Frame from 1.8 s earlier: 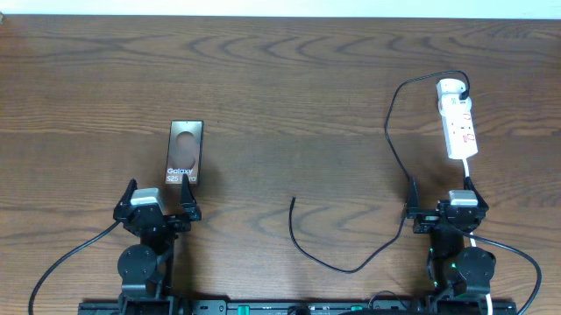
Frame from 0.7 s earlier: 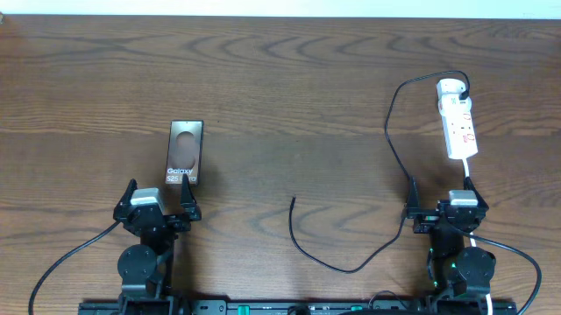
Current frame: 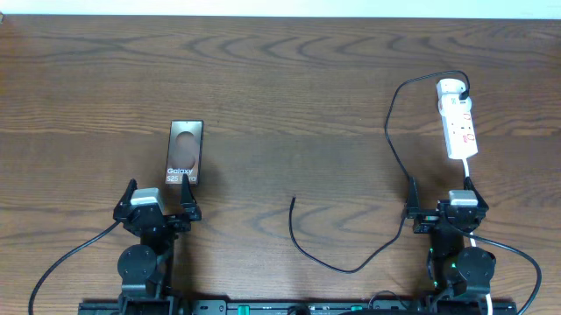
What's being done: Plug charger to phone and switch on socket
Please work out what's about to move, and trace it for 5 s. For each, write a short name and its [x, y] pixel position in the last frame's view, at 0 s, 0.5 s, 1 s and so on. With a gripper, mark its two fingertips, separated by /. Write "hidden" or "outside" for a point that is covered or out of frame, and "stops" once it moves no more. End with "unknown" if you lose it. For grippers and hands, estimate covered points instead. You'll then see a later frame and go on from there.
robot's left gripper: [138, 182]/[186, 178] [138, 182]/[185, 178] [138, 182]/[185, 178] [136, 182]/[184, 178] [132, 182]/[181, 178] [136, 186]/[185, 182] [132, 127]/[185, 127] [159, 127]/[196, 127] [157, 129]/[202, 129] [158, 132]/[202, 132] [164, 143]/[205, 145]

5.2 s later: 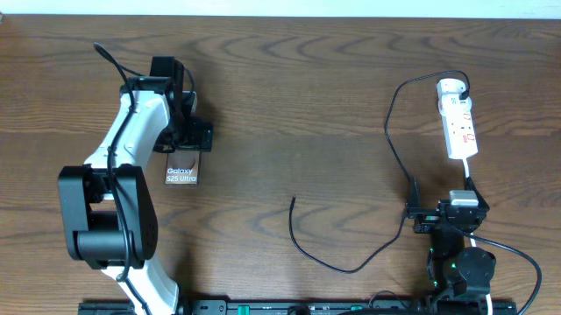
robot's left gripper: [166, 146]/[206, 148] [162, 157]/[201, 155] [164, 161]/[202, 160] [163, 169]/[202, 168] [163, 164]/[201, 163] [167, 162]/[206, 162] [167, 160]/[205, 160] [167, 161]/[205, 162] stops

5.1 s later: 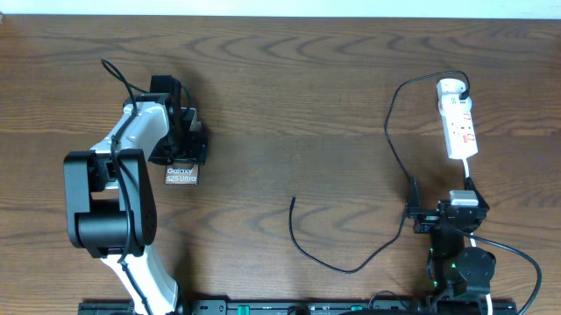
Galaxy smartphone: [184, 152] [184, 152] [184, 152] [183, 152] [183, 152] [183, 152] [183, 152] [183, 151] [191, 138] [210, 117] [223, 109]
robot's left gripper: [170, 160]/[201, 163] [169, 160]/[202, 163] [169, 160]/[202, 163] [171, 161]/[200, 164] [171, 161]/[199, 163] [171, 161]/[199, 163] [171, 161]/[199, 163] [171, 160]/[199, 163] [168, 139]/[198, 140] [216, 124]/[230, 101] [234, 127]/[230, 91]

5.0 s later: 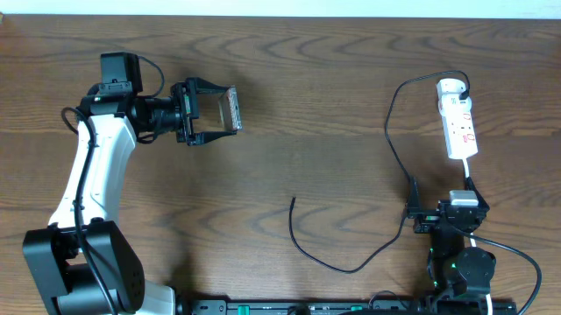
Galaxy smartphone: [223, 109] [212, 117] [202, 127] [193, 138] [204, 143] [213, 156] stops
robot's left gripper: [234, 127]/[230, 91] [225, 128]/[223, 94] [195, 148]/[208, 119] [190, 151]/[206, 123] [203, 155]/[218, 128] [213, 171]/[229, 146] [214, 171]/[229, 145] [217, 172]/[229, 145] [220, 172]/[230, 144] stops
robot's right gripper: [414, 178]/[465, 178] [414, 178]/[465, 178] [414, 178]/[465, 178] [412, 175]/[464, 174] [403, 178]/[451, 175] [405, 170]/[454, 167] [385, 141]/[427, 134] [326, 120]/[341, 116] [273, 138]/[293, 137] [248, 145]/[272, 143] [233, 150]/[254, 152]

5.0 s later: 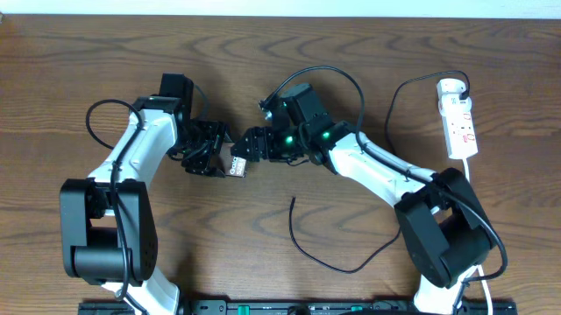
robot's right gripper: [233, 150]/[254, 152] [230, 152]/[250, 155] [225, 156]/[245, 157] [226, 156]/[244, 156] [222, 162]/[238, 162] [223, 160]/[234, 160] [225, 159]/[233, 159] stops

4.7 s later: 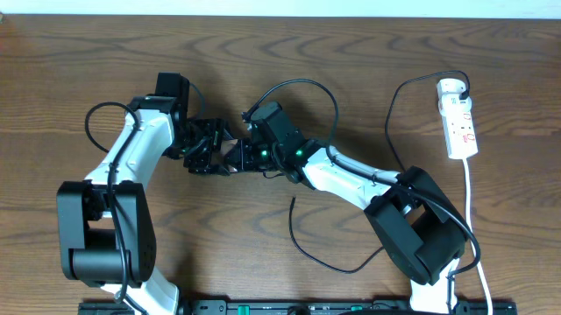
Galaxy smartphone: [221, 157] [221, 156] [221, 156] [220, 157] [220, 157] [228, 154] [243, 141] [272, 98] [265, 65] [248, 59] [239, 60]
robot's left gripper: [228, 171]/[233, 142] [228, 171]/[233, 141] [227, 171]/[233, 141] [227, 175]/[235, 138] [227, 175]/[237, 138] [228, 173]/[237, 136] [222, 166]/[230, 127] [217, 144]/[224, 105] [213, 60]/[218, 27] [219, 47]/[222, 14] [217, 43]/[220, 13]
robot's right gripper: [226, 159]/[230, 159] [227, 158]/[229, 159] [226, 159]/[229, 159] [224, 161]/[225, 161] [224, 161]/[225, 161] [232, 154]/[233, 154] [242, 144]/[243, 144] [279, 102]/[280, 102] [281, 62]/[281, 62] [254, 58]/[254, 59] [242, 63]/[242, 63]

